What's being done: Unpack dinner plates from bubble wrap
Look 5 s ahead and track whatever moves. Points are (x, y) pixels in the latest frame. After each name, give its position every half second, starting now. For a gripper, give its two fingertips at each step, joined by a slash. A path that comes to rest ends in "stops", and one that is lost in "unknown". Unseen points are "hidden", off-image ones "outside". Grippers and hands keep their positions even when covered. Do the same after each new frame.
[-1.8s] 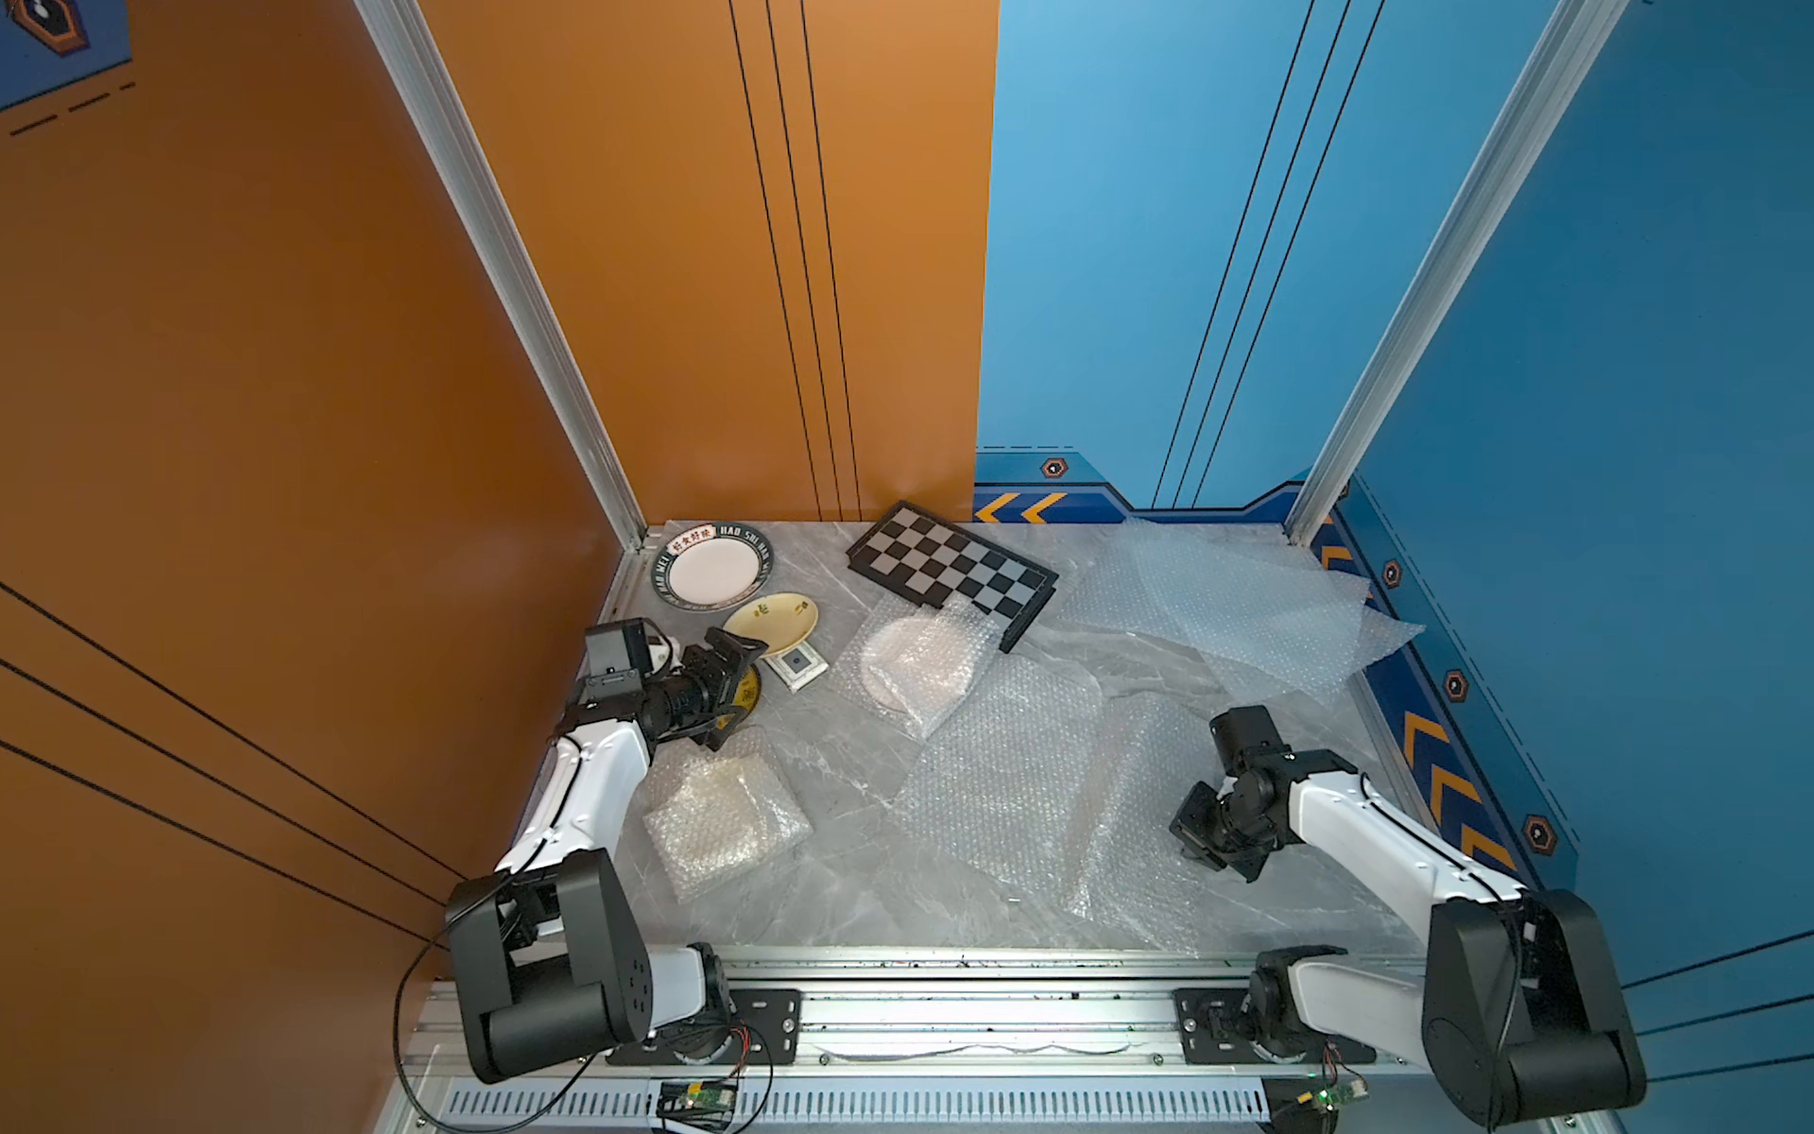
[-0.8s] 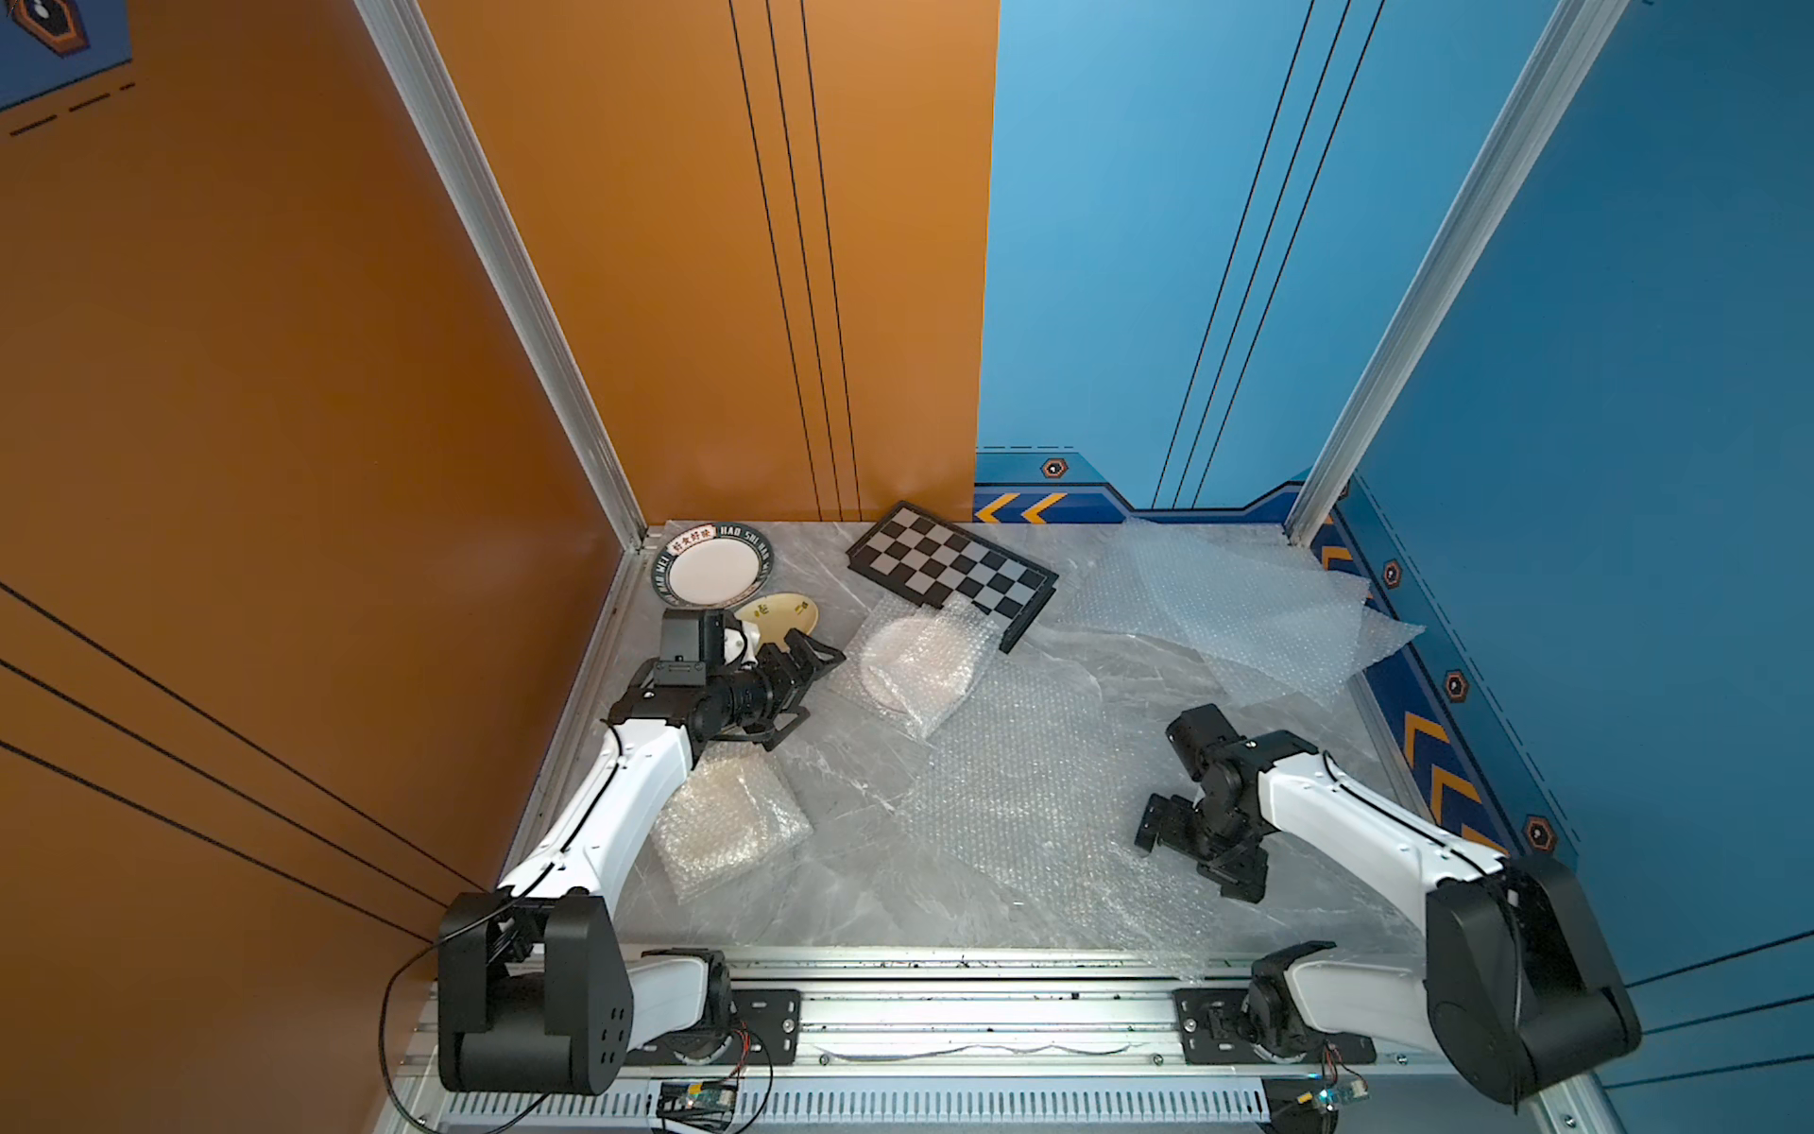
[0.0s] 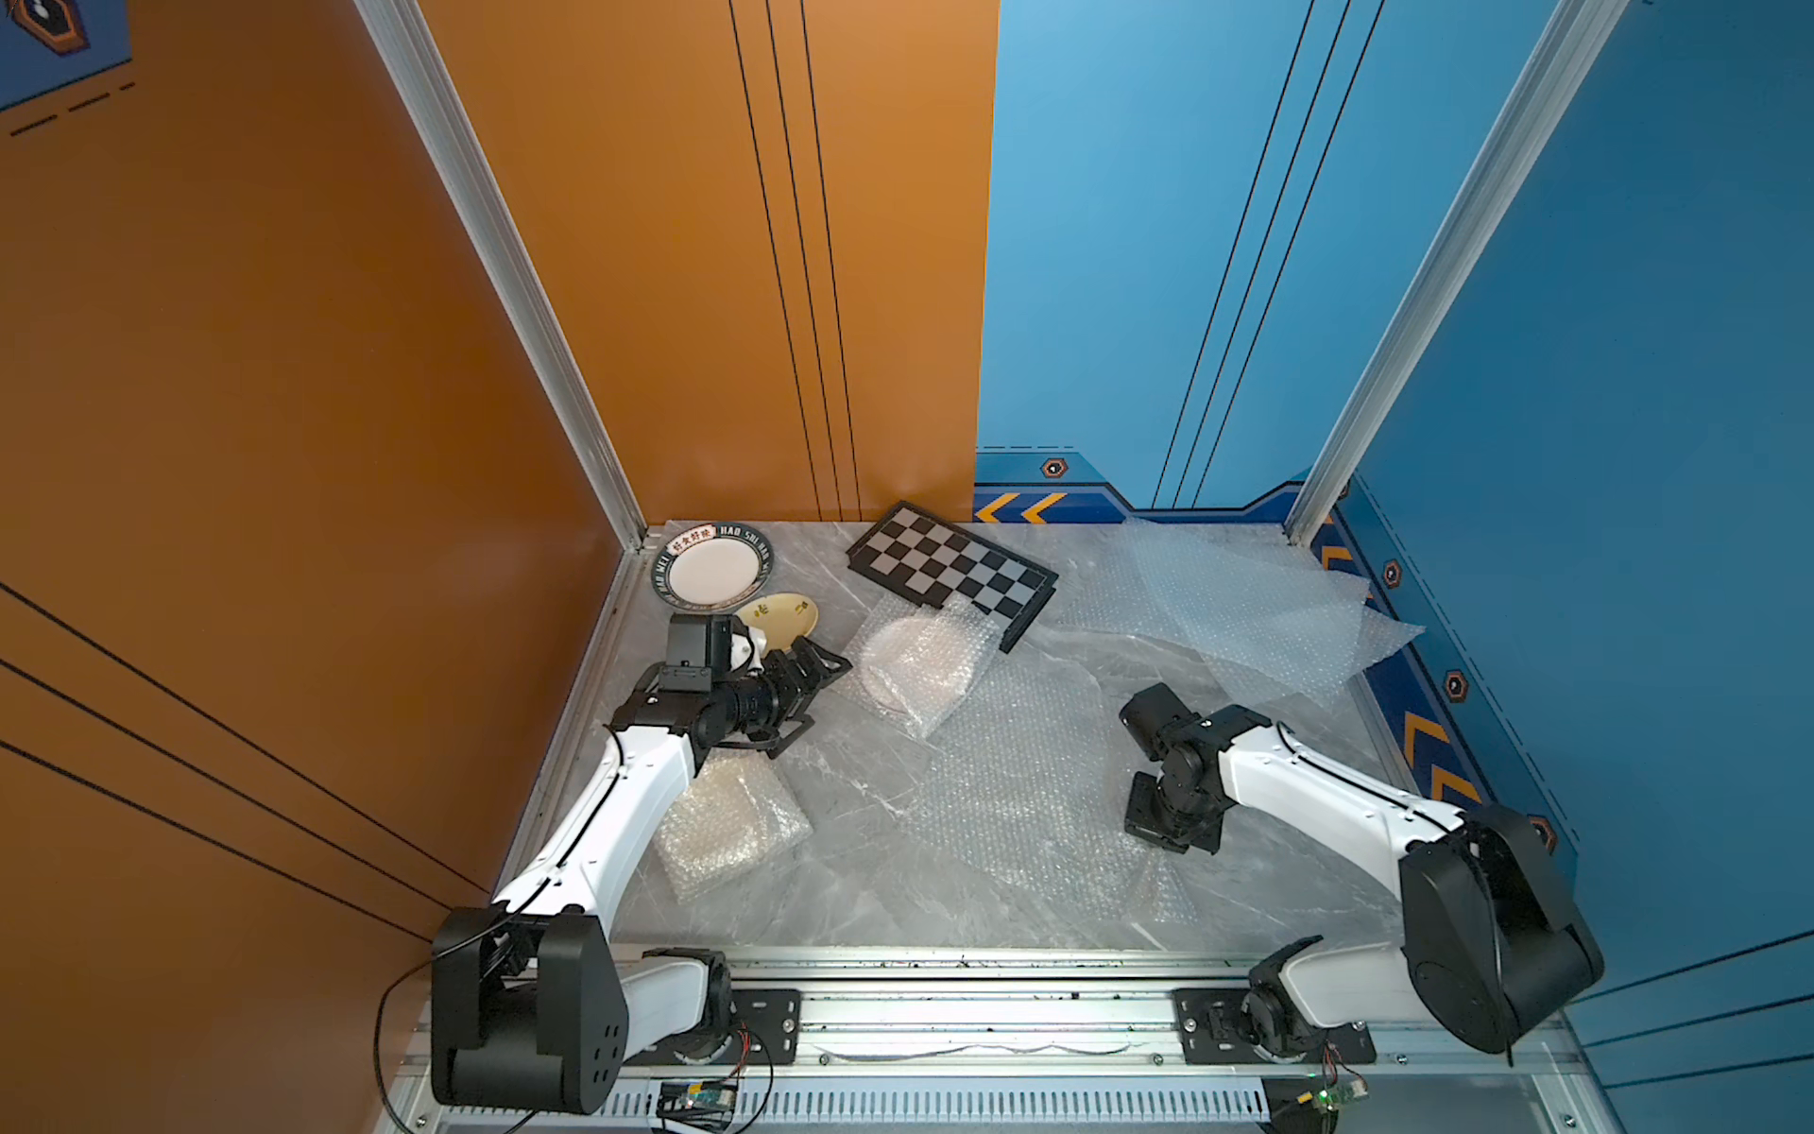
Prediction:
clear bubble wrap sheet: (1071, 799) (1111, 723) (1230, 524) (1216, 564) (1216, 572) (1216, 580) (1224, 604) (1246, 625) stops
robot's left gripper: (814, 718)/(849, 666) (819, 713)/(856, 662) (821, 713)/(858, 662) (818, 713)/(854, 662) (824, 721)/(861, 669) (822, 730)/(859, 679) (821, 734)/(858, 683) (820, 732)/(858, 681) (838, 727)/(880, 680) (820, 765)/(862, 715) (783, 821)/(826, 766)
robot's right gripper: (1153, 843)/(1154, 843) (1184, 716)/(1186, 716) (1273, 525)/(1274, 526) (1299, 594)/(1300, 595) (1187, 445)/(1188, 447) (1285, 565)/(1286, 567) (1300, 617)/(1314, 643) (1358, 565)/(1411, 632) (1115, 613)/(1180, 644) (977, 696)/(1045, 697) (889, 707)/(950, 689)

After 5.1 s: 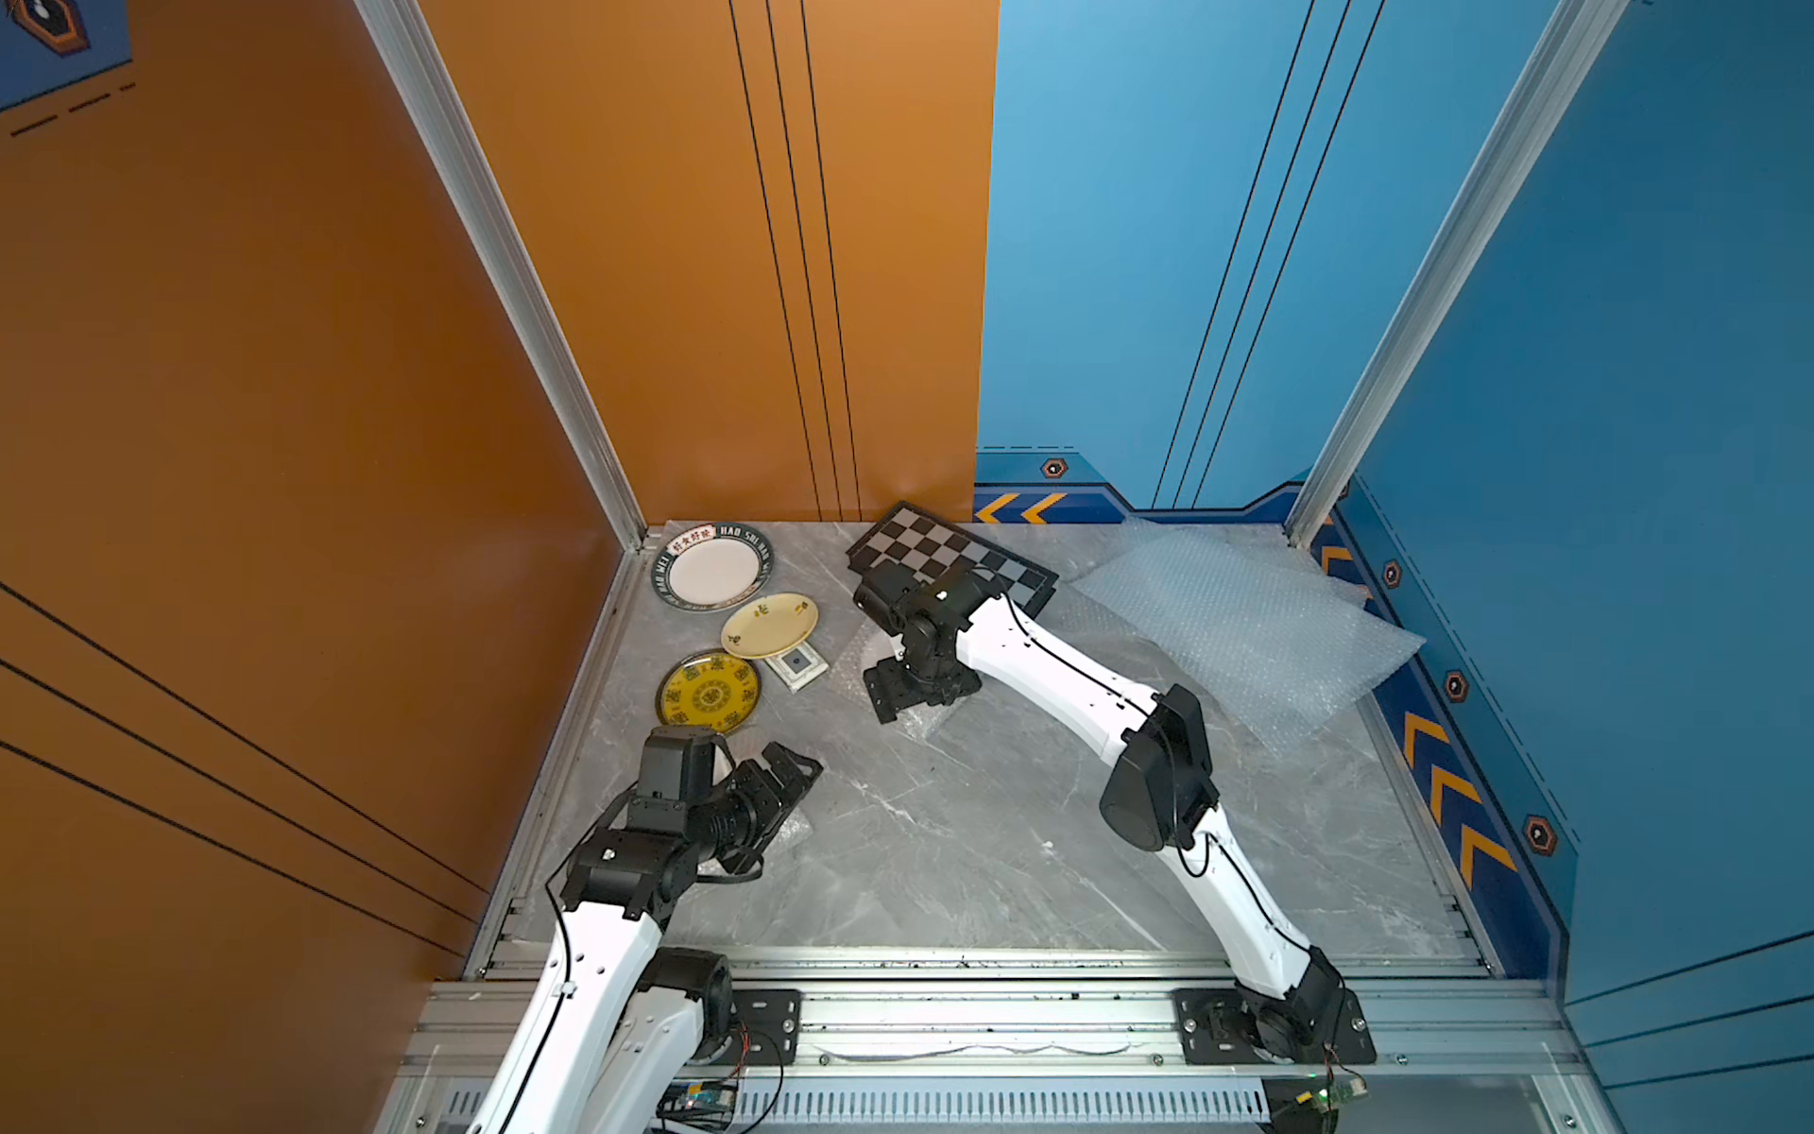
clear bubble wrap sheet: (921, 663) (921, 663) (921, 663) (921, 663) (921, 663) (921, 663) (937, 696) (961, 746) (997, 788) stops
white plate with orange sunburst: (918, 663) (918, 663) (918, 663) (918, 663) (918, 663) (918, 663) (934, 697) (958, 748) (997, 791) stops
robot's left gripper: (777, 825)/(819, 768) (775, 833)/(816, 775) (774, 848)/(819, 791) (772, 852)/(819, 795) (770, 855)/(816, 798) (768, 852)/(817, 796) (766, 851)/(816, 796) (795, 811)/(845, 761) (861, 773)/(901, 740) (873, 781)/(909, 750) (881, 804)/(916, 775)
robot's right gripper: (886, 712)/(944, 692) (892, 695)/(942, 674) (906, 687)/(945, 673) (913, 682)/(936, 674) (881, 696)/(917, 683) (885, 694)/(916, 683) (909, 695)/(910, 695) (980, 759)/(981, 759) (1015, 812)/(1038, 806) (993, 807)/(1032, 794) (978, 810)/(1017, 795)

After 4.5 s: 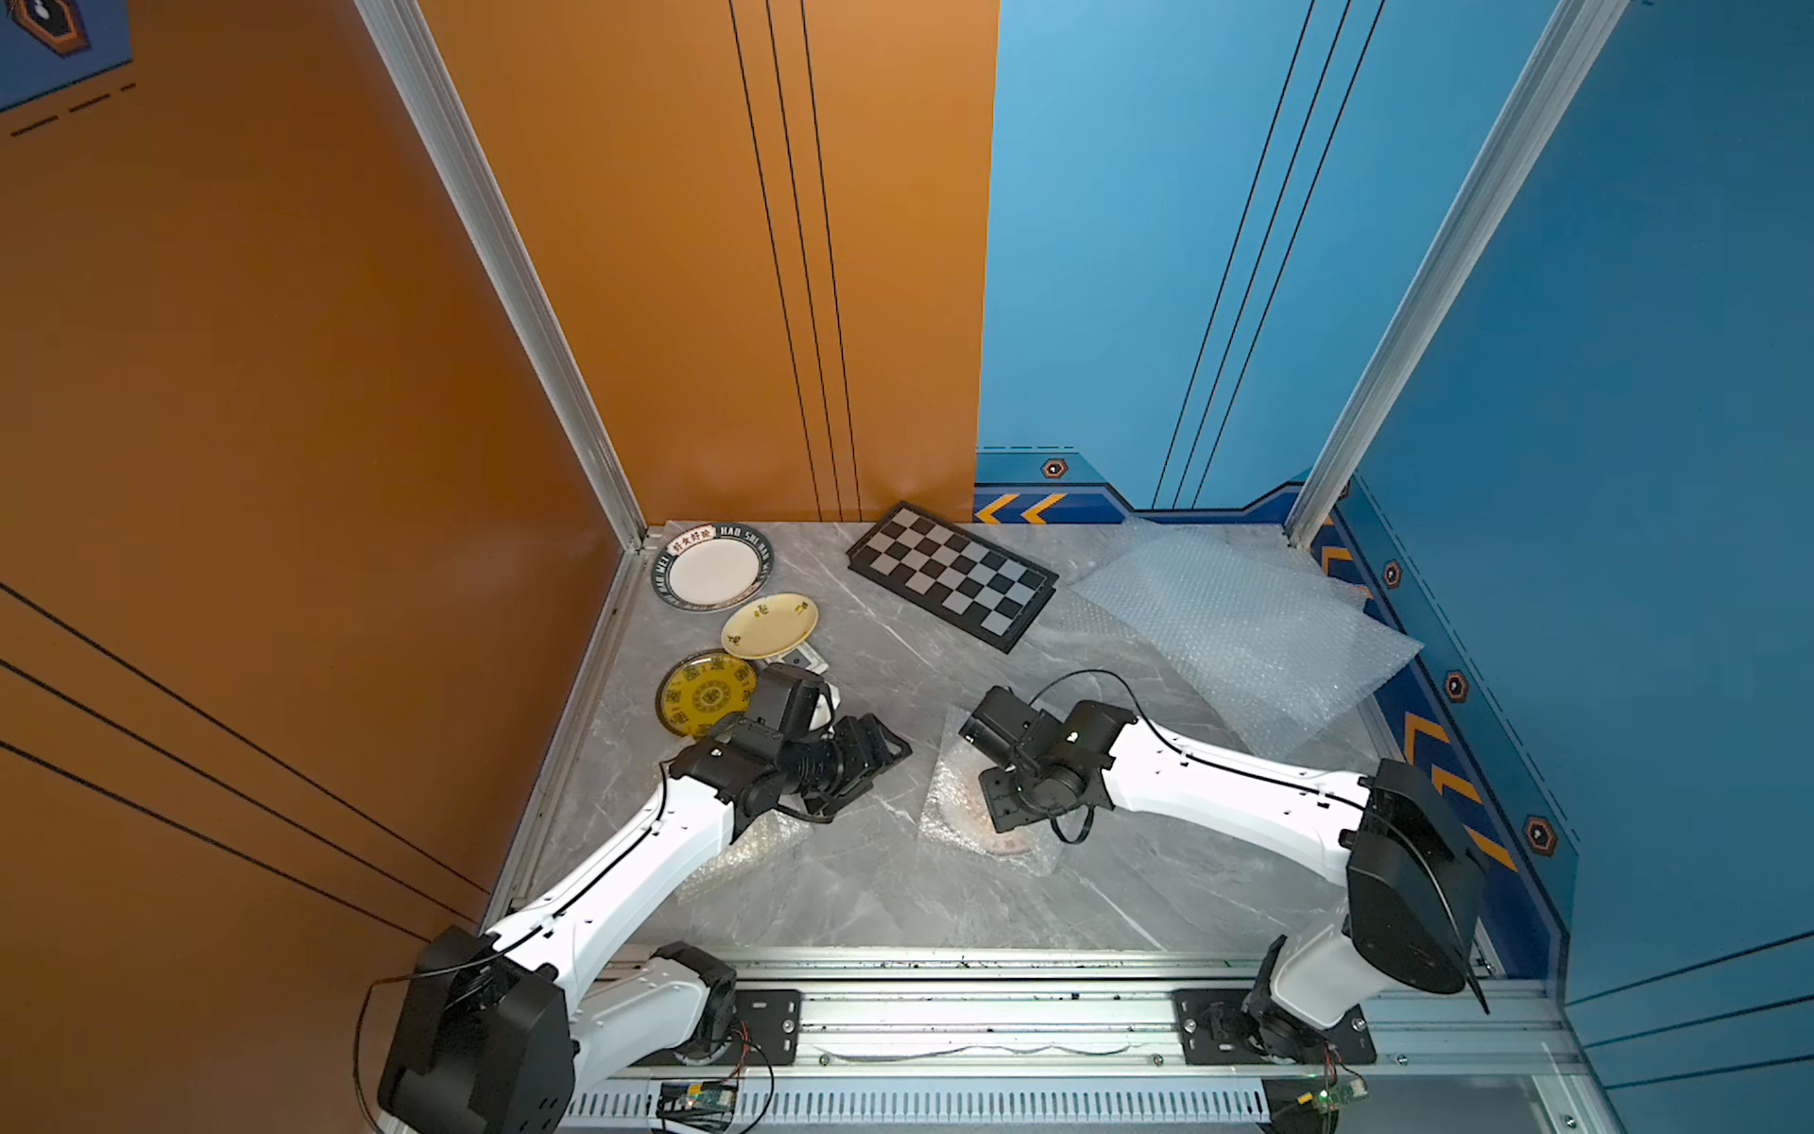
clear bubble wrap sheet: (995, 791) (997, 793) (999, 795) (1001, 797) (1001, 797) (1002, 796) (1006, 792) (1022, 789) (1045, 792) stops
robot's left gripper: (873, 781)/(909, 750) (881, 804)/(916, 775) (890, 817)/(926, 792) (904, 826)/(936, 805) (926, 807)/(951, 792) (941, 799)/(949, 795) (945, 797)/(946, 797) (942, 801)/(943, 800) (947, 797)/(952, 795) (923, 795)/(949, 780) (890, 850)/(922, 824)
robot's right gripper: (993, 807)/(1032, 794) (978, 810)/(1017, 795) (970, 801)/(1006, 788) (975, 809)/(1009, 795) (986, 805)/(1010, 795) (989, 803)/(1009, 795) (1015, 778)/(1015, 778) (1089, 777)/(1090, 778) (1171, 841)/(1203, 860) (1156, 790)/(1220, 823) (1151, 735)/(1203, 769)

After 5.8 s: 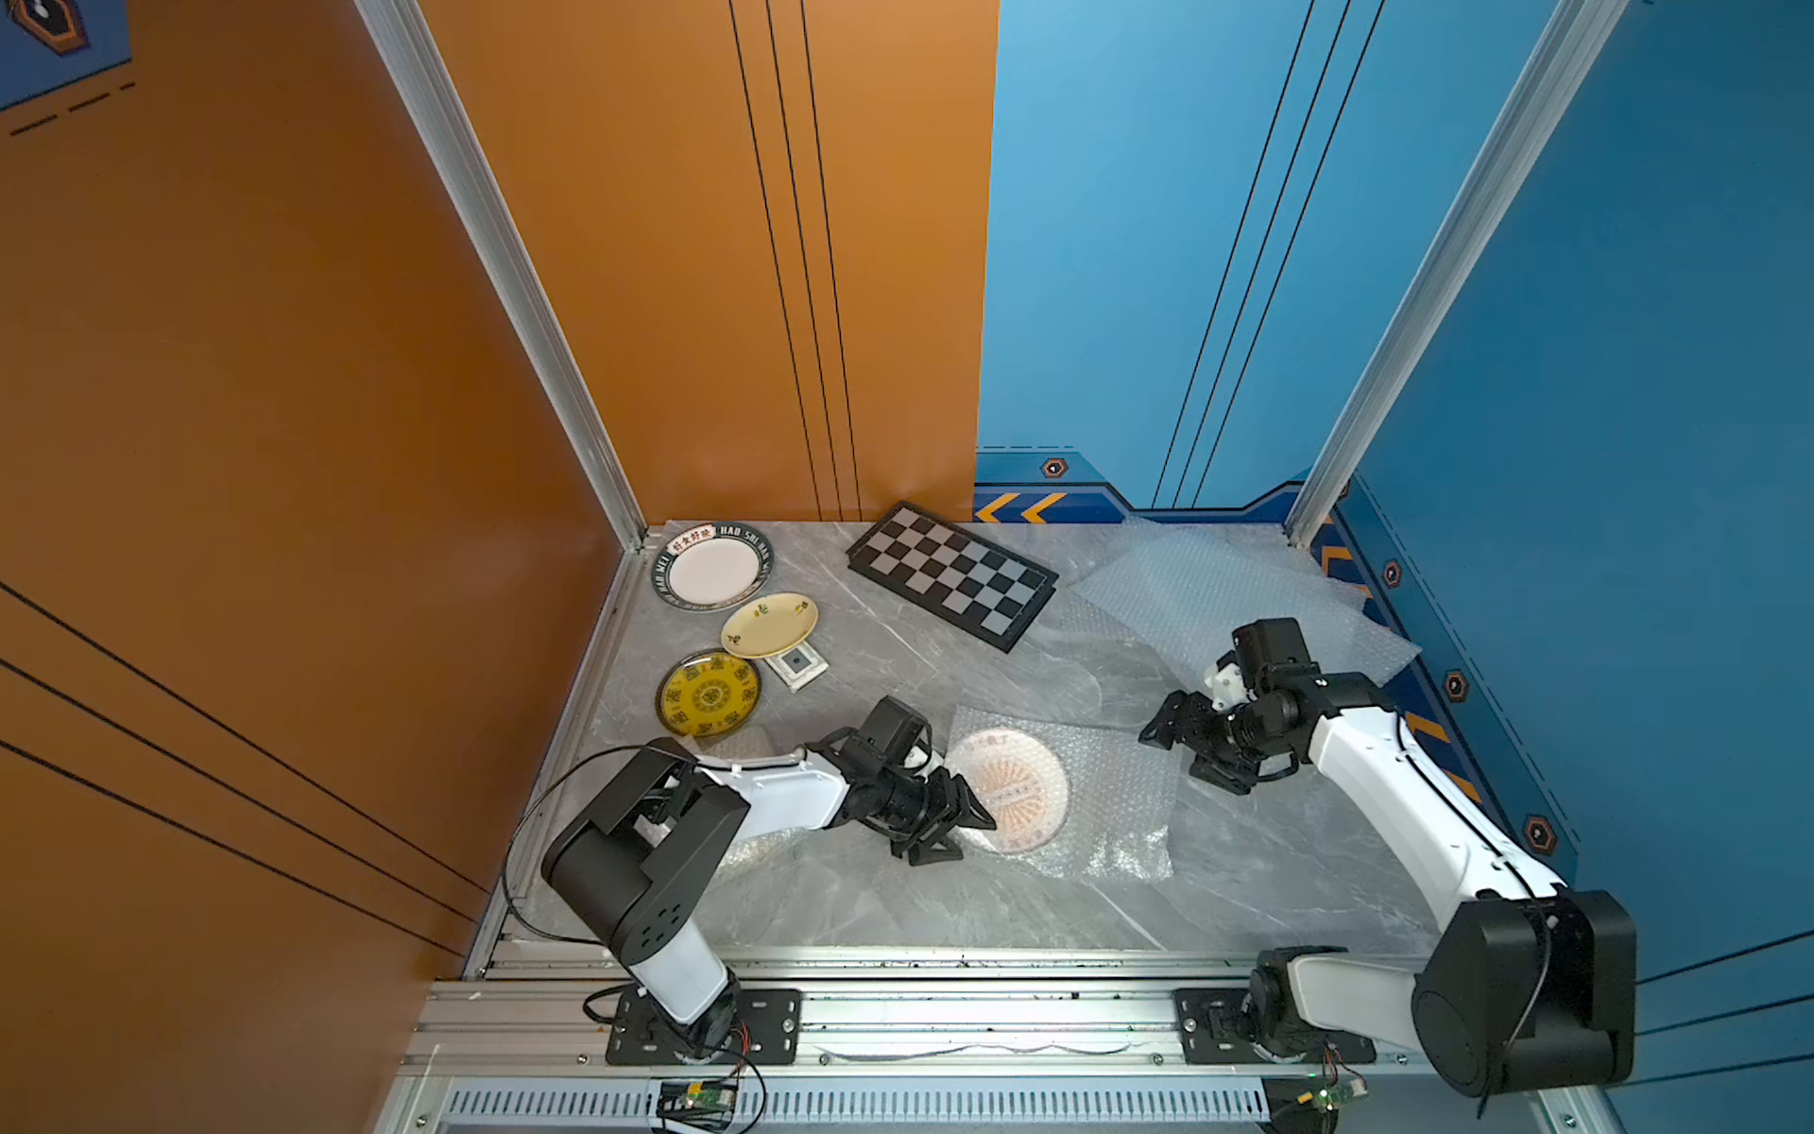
clear bubble wrap sheet: (1054, 794) (1070, 765) (1074, 757) (1073, 757) (1070, 757) (1063, 755) (1059, 756) (1057, 760) (1057, 760) (1052, 768) (1044, 775)
white plate with orange sunburst: (1006, 788) (1033, 750) stops
robot's left gripper: (964, 853)/(995, 827) (985, 772)/(1011, 745) (954, 784)/(981, 758) (940, 784)/(968, 758) (939, 775)/(967, 749) (935, 750)/(963, 724) (1023, 763)/(1058, 730) (1079, 745)/(1114, 709) (1097, 741)/(1108, 729) (1093, 753)/(1093, 752) (1088, 779)/(1089, 778)
robot's right gripper: (1142, 738)/(1188, 769) (1146, 747)/(1182, 777) (1155, 740)/(1181, 762) (1172, 734)/(1197, 752) (1159, 732)/(1161, 733) (1128, 727)/(1130, 728) (1103, 746)/(1106, 747) (1099, 768)/(1101, 768) (1099, 770)/(1104, 770) (1141, 733)/(1169, 745) (1153, 749)/(1196, 776)

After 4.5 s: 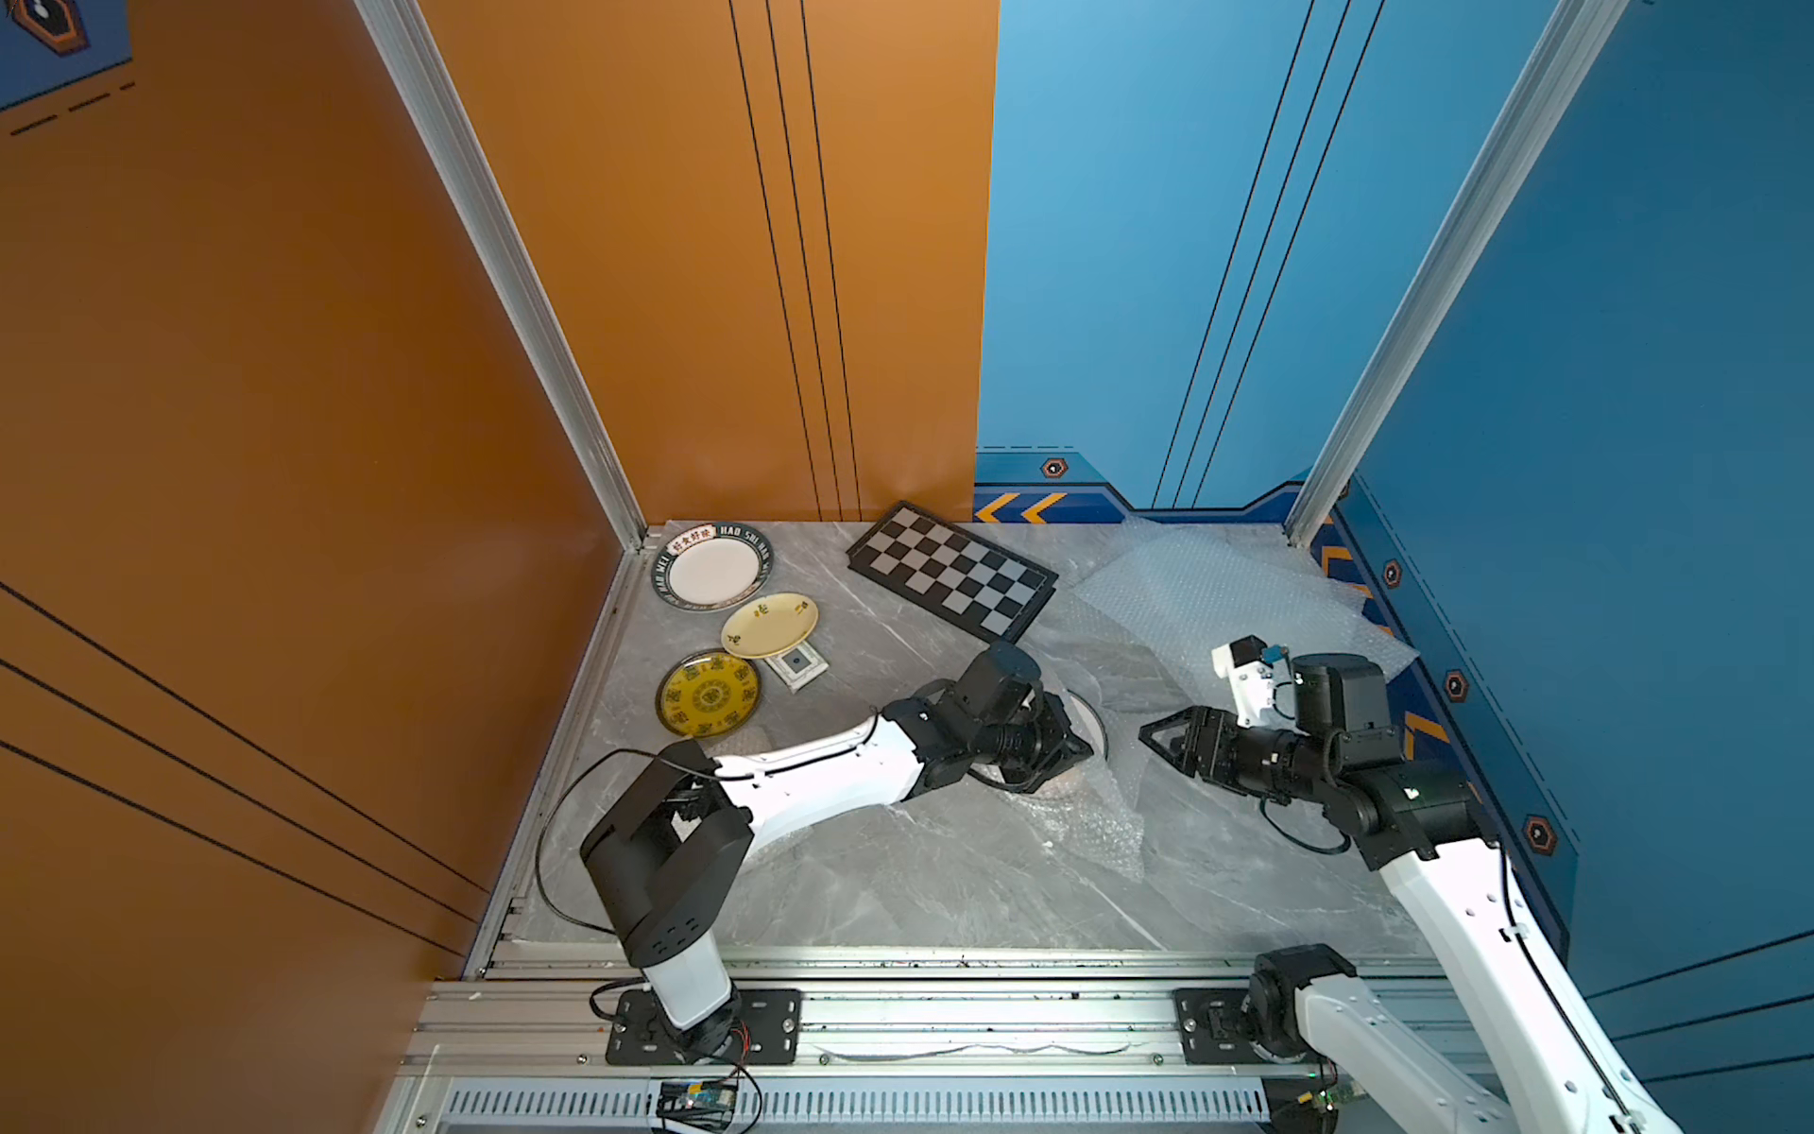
clear bubble wrap sheet: (1052, 768) (1044, 775) (1041, 777) (1037, 777) (1015, 785) (978, 802) (971, 816) stops
robot's left gripper: (1093, 753)/(1093, 752) (1088, 779)/(1089, 778) (1080, 790)/(1081, 790) (1071, 791)/(1071, 790) (962, 811)/(962, 810) (874, 842)/(875, 841) (863, 860)/(863, 859) (868, 873)/(869, 872) (837, 831)/(838, 831) (746, 783)/(797, 749) (847, 749)/(918, 723)
robot's right gripper: (1141, 733)/(1169, 745) (1153, 749)/(1196, 776) (1135, 776)/(1176, 799) (1159, 788)/(1160, 789) (1171, 792)/(1172, 792) (1136, 823)/(1140, 825) (1158, 768)/(1195, 792) (1095, 767)/(1129, 789) (1061, 815)/(1092, 837) (1084, 787)/(1113, 811) (1093, 742)/(1122, 764)

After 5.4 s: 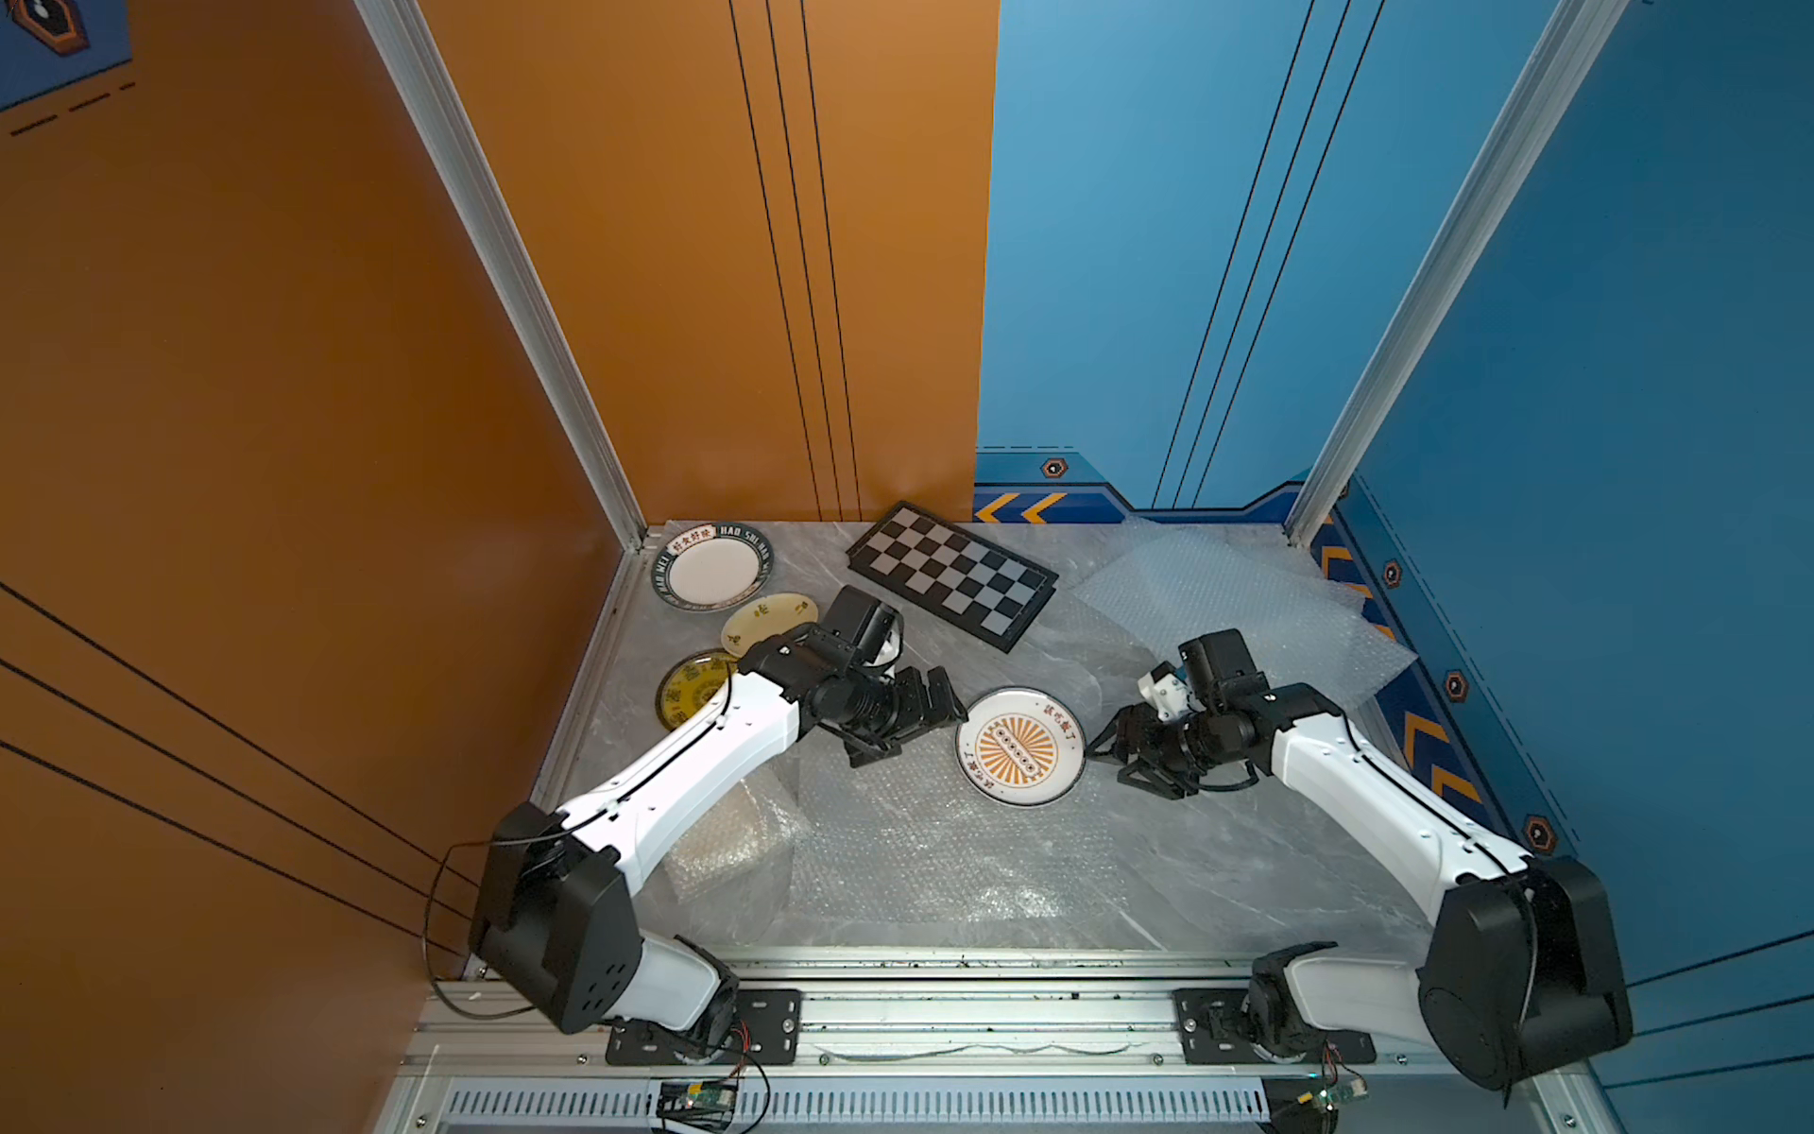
white plate with orange sunburst: (1020, 746) (1019, 745) (1018, 744) (1017, 743) (1011, 735) (991, 726) (981, 723) (977, 717) (951, 697) (911, 669) (884, 646)
robot's left gripper: (903, 747)/(965, 717) (929, 732)/(980, 703) (933, 725)/(979, 701) (949, 717)/(986, 699) (967, 723)/(994, 710) (969, 735)/(995, 723) (920, 684)/(948, 665) (908, 699)/(937, 679) (873, 671)/(901, 649) (821, 688)/(851, 662) (770, 717)/(802, 686)
robot's right gripper: (1086, 754)/(1117, 776) (1061, 773)/(1088, 795) (1049, 766)/(1074, 786) (1054, 758)/(1076, 777) (1047, 740)/(1065, 755) (1030, 722)/(1041, 732) (1027, 729)/(1038, 739) (1029, 732)/(1031, 734) (1022, 692)/(1024, 694) (951, 670)/(953, 672) (930, 650)/(934, 654)

